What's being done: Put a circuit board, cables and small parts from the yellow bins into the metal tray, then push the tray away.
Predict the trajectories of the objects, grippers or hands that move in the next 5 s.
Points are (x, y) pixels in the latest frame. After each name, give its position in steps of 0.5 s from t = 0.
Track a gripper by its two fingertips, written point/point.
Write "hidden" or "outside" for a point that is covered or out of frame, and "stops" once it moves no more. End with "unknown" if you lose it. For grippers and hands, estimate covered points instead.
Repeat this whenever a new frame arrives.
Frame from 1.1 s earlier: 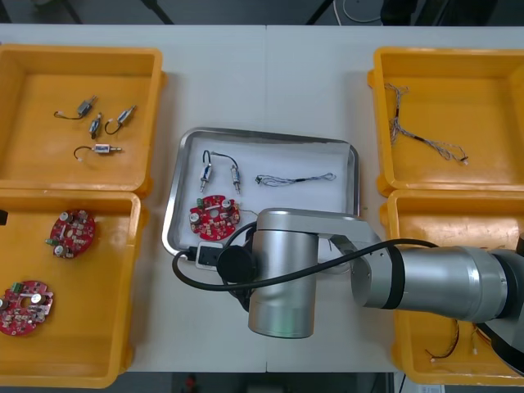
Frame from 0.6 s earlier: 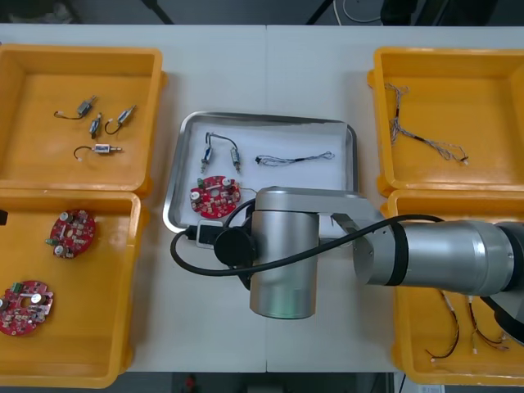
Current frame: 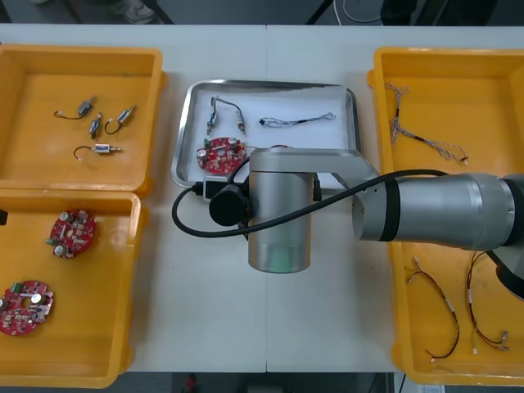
metal tray: (267, 137) (269, 109) (272, 92) (271, 87) (270, 83) stops
right gripper: (271, 196)/(281, 191) (273, 165)/(282, 160) (273, 147)/(283, 142) (274, 142)/(283, 137) (273, 139)/(283, 135) (261, 151)/(271, 147) (282, 170)/(291, 165) (321, 179)/(326, 172) (384, 192)/(384, 182) (461, 210)/(460, 201) (499, 232)/(500, 223)

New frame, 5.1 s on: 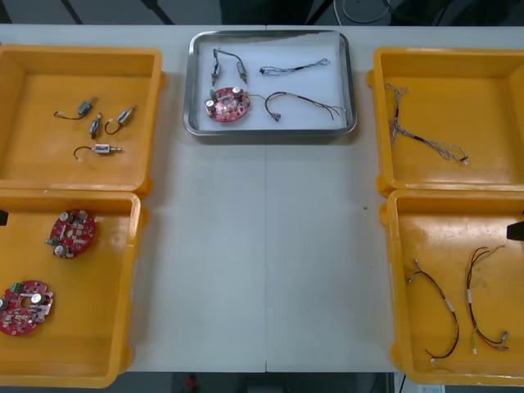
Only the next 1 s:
right gripper: (507, 237)/(508, 228) (501, 241)/(502, 231) (494, 244)/(494, 234)

